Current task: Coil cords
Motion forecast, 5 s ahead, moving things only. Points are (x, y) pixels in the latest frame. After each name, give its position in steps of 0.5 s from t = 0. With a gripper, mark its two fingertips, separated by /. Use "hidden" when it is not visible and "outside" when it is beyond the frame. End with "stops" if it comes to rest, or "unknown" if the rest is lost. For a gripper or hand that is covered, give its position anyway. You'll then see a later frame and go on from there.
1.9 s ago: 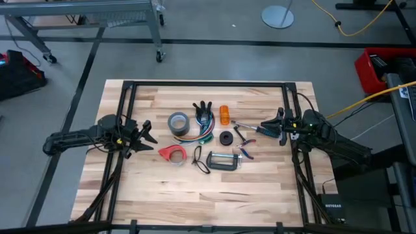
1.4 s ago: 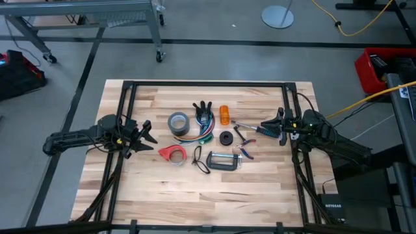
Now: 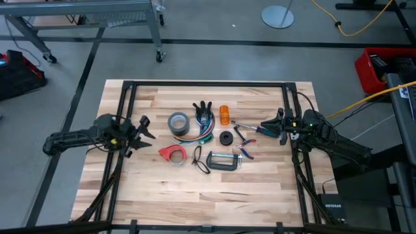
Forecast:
black spool of red wire: (226, 138) (226, 138) (226, 138) (226, 138) (226, 138) (226, 138) (226, 138) (228, 137) (226, 132) (217, 124) (209, 122)
robot's left gripper: (155, 138)/(152, 145) (144, 118)/(142, 124) (161, 112)/(162, 118) (184, 116)/(186, 120) (207, 128)/(209, 131) (213, 135)/(215, 138) (217, 137)/(221, 139) (224, 139)/(227, 141) (227, 140)/(227, 140) (222, 125)/(222, 125) (202, 127)/(202, 127)
robot's right gripper: (261, 125)/(261, 124) (261, 124)/(261, 123) (262, 117)/(262, 116) (261, 119)/(261, 118) (255, 128)/(256, 126) (250, 128)/(251, 125) (247, 129)/(249, 126) (247, 130)/(249, 127) (247, 130)/(249, 127) (247, 129)/(248, 126) (245, 119)/(245, 114)

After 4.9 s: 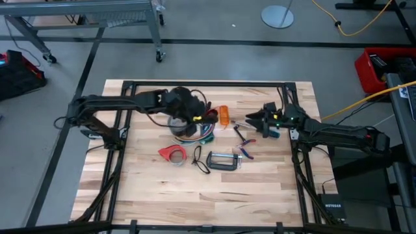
black spool of red wire: (210, 117) (209, 132) (209, 133) (208, 134) (208, 137) (208, 139) (199, 126) (193, 117) (205, 121) (216, 125) (188, 112)
robot's left gripper: (205, 122)/(205, 122) (203, 134)/(203, 134) (204, 134)/(204, 134) (203, 134)/(203, 134) (202, 135)/(202, 135) (205, 146)/(205, 146) (206, 123)/(206, 123) (182, 126)/(182, 126) (196, 152)/(196, 152) (210, 129)/(210, 129) (181, 115)/(181, 115)
robot's right gripper: (245, 120)/(246, 116) (238, 128)/(238, 122) (226, 133)/(226, 127) (224, 136)/(223, 131) (221, 130)/(221, 130) (215, 121)/(215, 121) (219, 141)/(219, 141) (225, 137)/(225, 137) (221, 119)/(221, 119) (230, 139)/(230, 139) (235, 145)/(235, 145)

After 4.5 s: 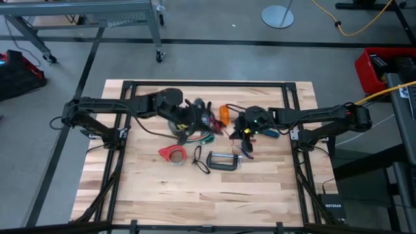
black spool of red wire: (216, 125) (188, 112) (175, 132) (172, 144) (173, 149) (181, 137) (197, 138) (211, 134) stops
robot's left gripper: (210, 129)/(210, 129) (181, 115)/(181, 115) (169, 134)/(169, 134) (165, 146)/(165, 146) (165, 151)/(165, 151) (172, 138)/(172, 138) (191, 139)/(191, 139) (207, 137)/(207, 137) stops
robot's right gripper: (230, 139)/(230, 139) (235, 145)/(235, 145) (226, 132)/(226, 132) (226, 116)/(226, 116) (229, 107)/(230, 106) (223, 122)/(225, 116) (221, 124)/(222, 118) (223, 130)/(224, 124) (220, 138)/(220, 131) (218, 135)/(217, 129) (216, 142)/(216, 136)

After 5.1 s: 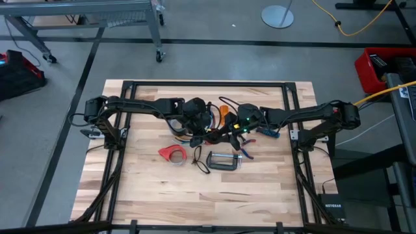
black spool of red wire: (213, 136) (214, 137) (216, 129) (222, 114) (237, 100) (244, 104) (249, 107) (241, 106) (233, 109) (223, 112) (219, 114)
robot's left gripper: (209, 138)/(209, 138) (209, 138)/(209, 138) (210, 128)/(211, 130) (212, 109)/(213, 111) (207, 99)/(208, 100) (181, 98)/(181, 98) (178, 106)/(178, 106) (187, 113)/(187, 113) (197, 113)/(197, 113) (201, 116)/(201, 116) (202, 117)/(202, 117)
robot's right gripper: (216, 142)/(216, 136) (216, 139)/(216, 138) (218, 129)/(218, 129) (223, 114)/(223, 114) (240, 101)/(240, 101) (262, 105)/(262, 105) (252, 108)/(252, 108) (247, 107)/(247, 107) (232, 110)/(232, 110) (225, 113)/(225, 113) (224, 114)/(224, 114)

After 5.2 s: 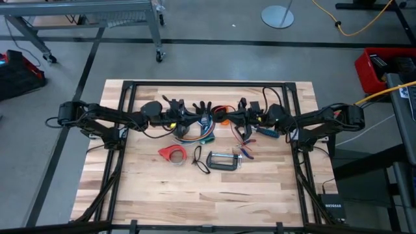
black spool of red wire: (219, 114) (219, 115) (218, 114) (215, 112) (214, 111) (215, 111) (208, 115) (194, 122) (184, 127) (197, 131) (199, 129)
robot's left gripper: (202, 117)/(202, 117) (202, 114)/(202, 116) (202, 113)/(203, 119) (206, 117)/(205, 122) (212, 114)/(212, 120) (212, 117)/(212, 117) (204, 118)/(204, 118) (188, 125)/(188, 125) (181, 126)/(181, 126) (190, 133)/(190, 133) (194, 129)/(194, 129)
robot's right gripper: (224, 115)/(224, 115) (224, 115)/(224, 115) (223, 114)/(223, 114) (218, 112)/(218, 112) (218, 110)/(218, 110) (218, 112)/(218, 112) (221, 118)/(220, 114) (219, 123)/(218, 119) (219, 123)/(218, 119) (218, 121)/(218, 117) (220, 133)/(219, 130)

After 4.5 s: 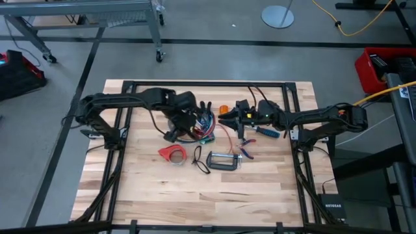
black spool of red wire: (197, 131) (199, 129) (201, 128) (203, 126) (204, 125) (207, 128) (209, 130) (197, 124) (184, 139) (194, 151) (202, 128)
robot's left gripper: (190, 133)/(190, 133) (194, 129)/(194, 129) (197, 128)/(197, 128) (199, 127)/(199, 127) (200, 127)/(200, 127) (197, 138)/(197, 138) (209, 146)/(209, 146) (196, 118)/(196, 118) (175, 140)/(175, 140) (184, 157)/(184, 157) (196, 125)/(196, 125)
robot's right gripper: (218, 121)/(218, 117) (220, 133)/(219, 130) (219, 133)/(219, 129) (219, 132)/(220, 128) (219, 131)/(220, 129) (217, 124)/(217, 124) (215, 122)/(215, 122) (216, 135)/(216, 135) (213, 120)/(213, 120) (212, 115)/(212, 115) (215, 140)/(215, 140)

